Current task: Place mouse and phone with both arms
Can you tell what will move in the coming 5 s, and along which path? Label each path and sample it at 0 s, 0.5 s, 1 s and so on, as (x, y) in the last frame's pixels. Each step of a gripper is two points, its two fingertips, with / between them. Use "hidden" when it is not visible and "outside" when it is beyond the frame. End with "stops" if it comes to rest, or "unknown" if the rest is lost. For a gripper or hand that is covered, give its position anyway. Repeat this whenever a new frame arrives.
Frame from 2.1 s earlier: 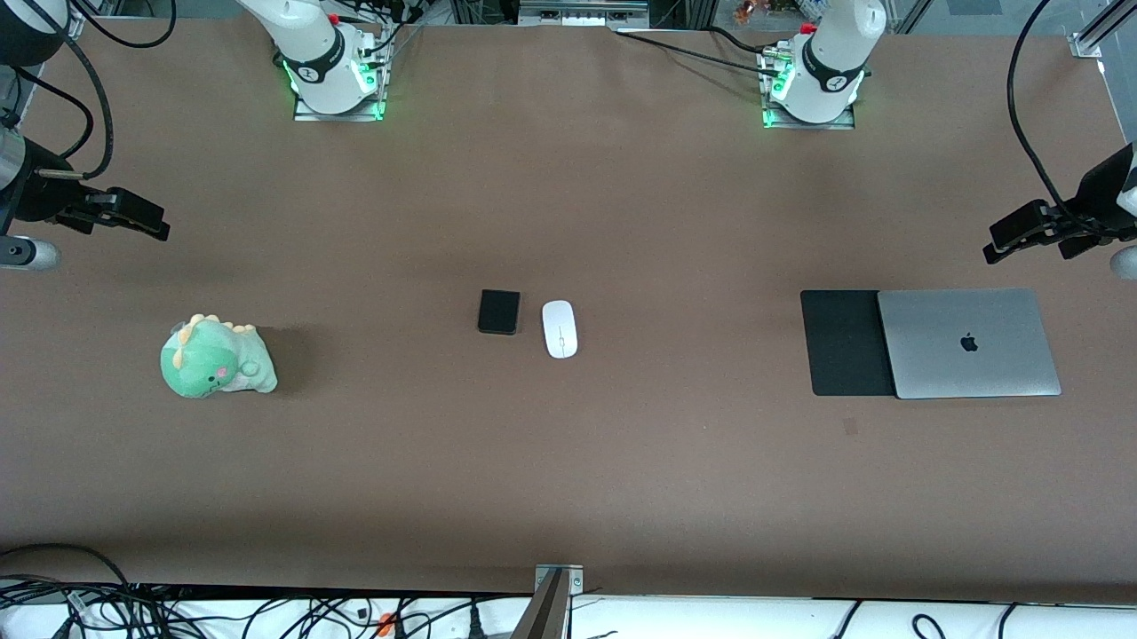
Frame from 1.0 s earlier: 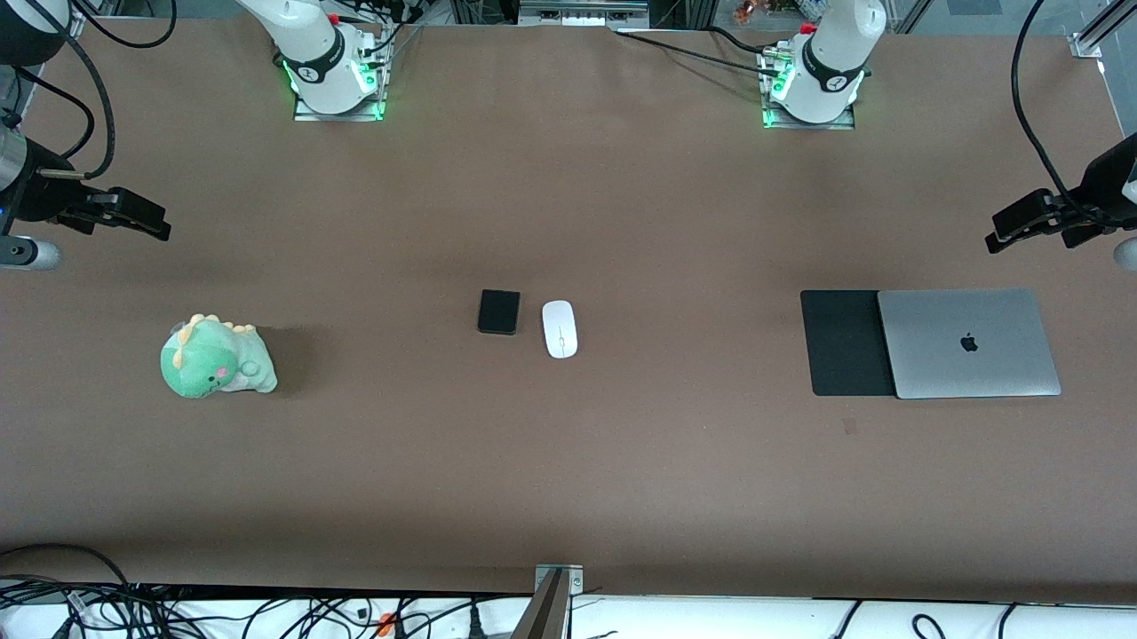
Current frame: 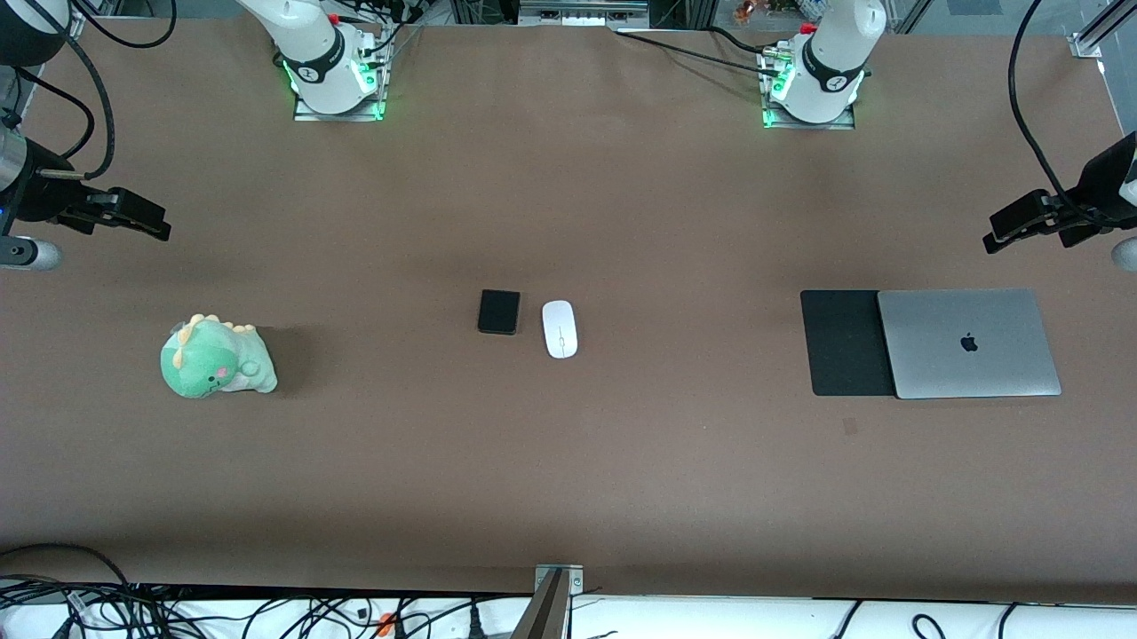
robot's left gripper: (988, 246)/(1059, 239) (991, 246)/(1062, 239) (990, 245)/(1061, 238) (979, 243)/(1050, 238) (901, 260)/(968, 259) (721, 311)/(778, 304) (594, 304)/(644, 294) (552, 300)/(598, 288) (542, 325)/(585, 309) stops
robot's right gripper: (96, 228)/(164, 234) (96, 228)/(165, 234) (96, 228)/(165, 234) (96, 228)/(165, 234) (96, 227)/(165, 234) (96, 227)/(165, 234) (96, 227)/(165, 234) (96, 228)/(164, 234) (95, 228)/(163, 234) (97, 231)/(165, 237) (152, 249)/(217, 250)

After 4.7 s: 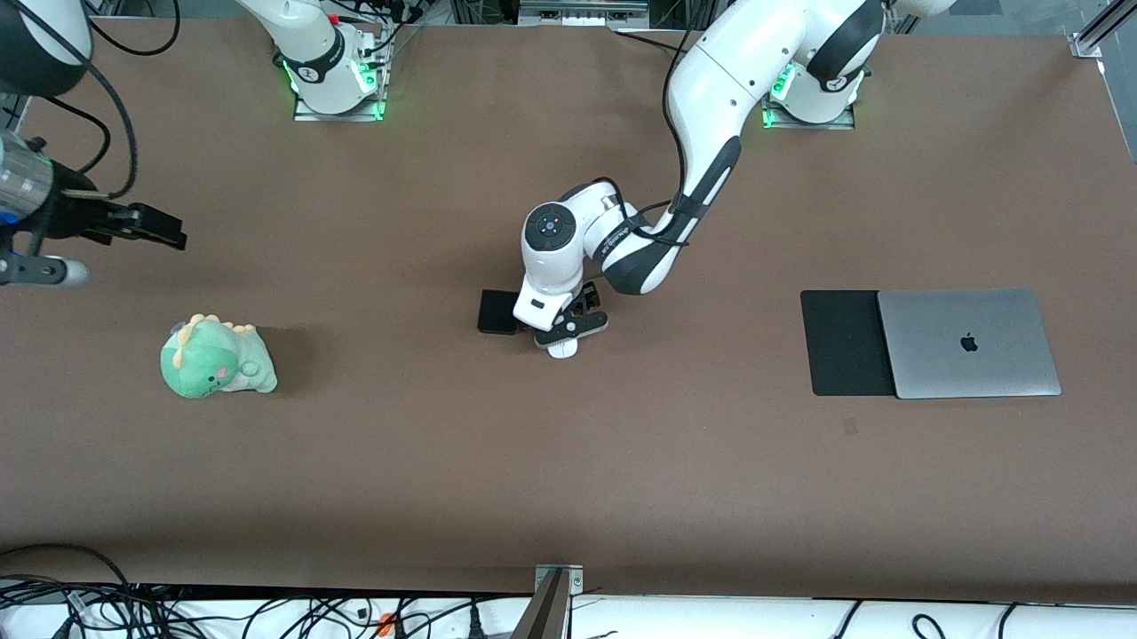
white computer mouse: (560, 328) (570, 330) (647, 351) (724, 371) (801, 370) (847, 352) (845, 347) stops
small black phone: (499, 312) (499, 312) (499, 312) (499, 312) (499, 312) (499, 312) (499, 312) (499, 312) (499, 312) (465, 327) (372, 349)
robot's left gripper: (538, 327)/(580, 313) (545, 331)/(576, 321) (565, 355)/(594, 344) (680, 393)/(711, 380) (787, 368)/(819, 359) (840, 346)/(871, 342) (826, 345)/(856, 342) (818, 349)/(849, 345) (864, 351)/(915, 348) (950, 302)/(1013, 299) (992, 248)/(1065, 243)
robot's right gripper: (113, 238)/(180, 243) (162, 252)/(226, 253) (179, 250)/(242, 249) (290, 286)/(344, 291) (402, 311)/(452, 320) (455, 305)/(502, 314) (473, 307)/(517, 316) (474, 313)/(517, 320) (480, 314)/(516, 320) (440, 327)/(479, 332) (350, 351)/(391, 353)

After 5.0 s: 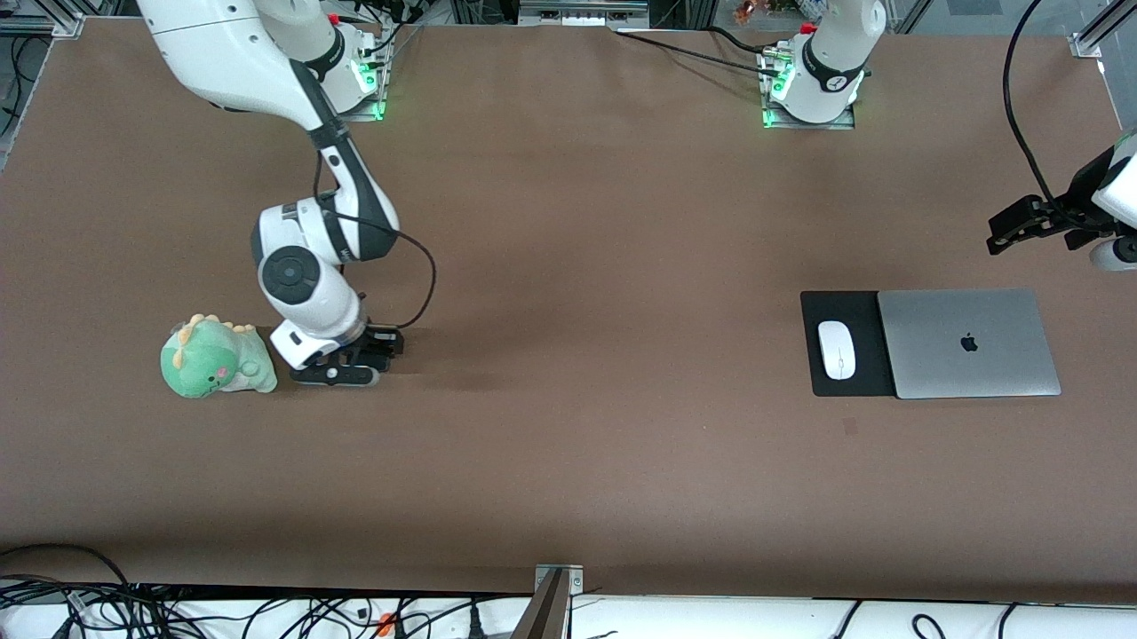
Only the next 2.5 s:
small black phone: (368, 350) (343, 346) (330, 344) stops
robot's right gripper: (347, 351)/(388, 354) (314, 349)/(352, 348) (306, 349)/(351, 347) (289, 341)/(337, 342) (188, 291)/(246, 292) (133, 226)/(193, 228)

